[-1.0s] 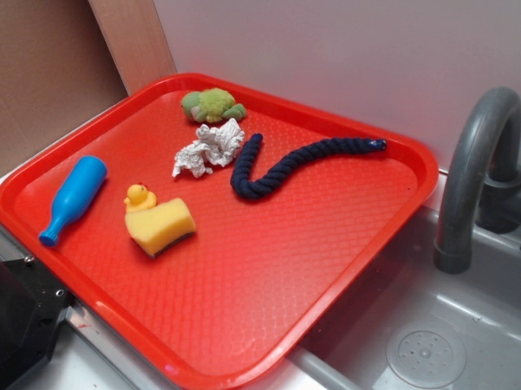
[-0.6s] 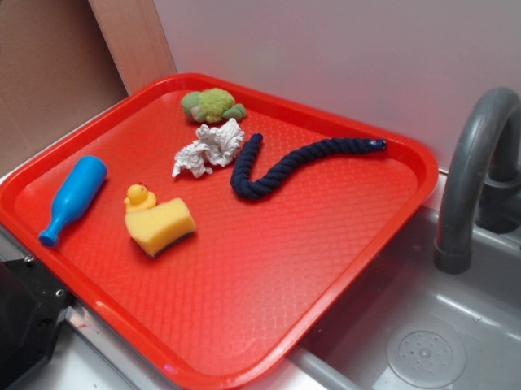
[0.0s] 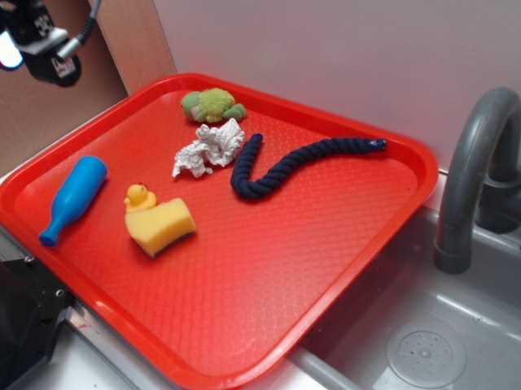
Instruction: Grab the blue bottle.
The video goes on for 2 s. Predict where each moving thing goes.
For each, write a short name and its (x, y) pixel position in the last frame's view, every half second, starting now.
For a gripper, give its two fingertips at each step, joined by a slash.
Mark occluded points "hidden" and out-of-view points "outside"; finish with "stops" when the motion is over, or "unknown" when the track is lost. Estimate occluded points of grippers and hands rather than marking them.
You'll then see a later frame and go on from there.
black robot gripper: (15, 65)/(49, 80) (3, 119)/(43, 132) (20, 163)/(63, 176) (41, 194)/(85, 207) (59, 204)/(92, 214)

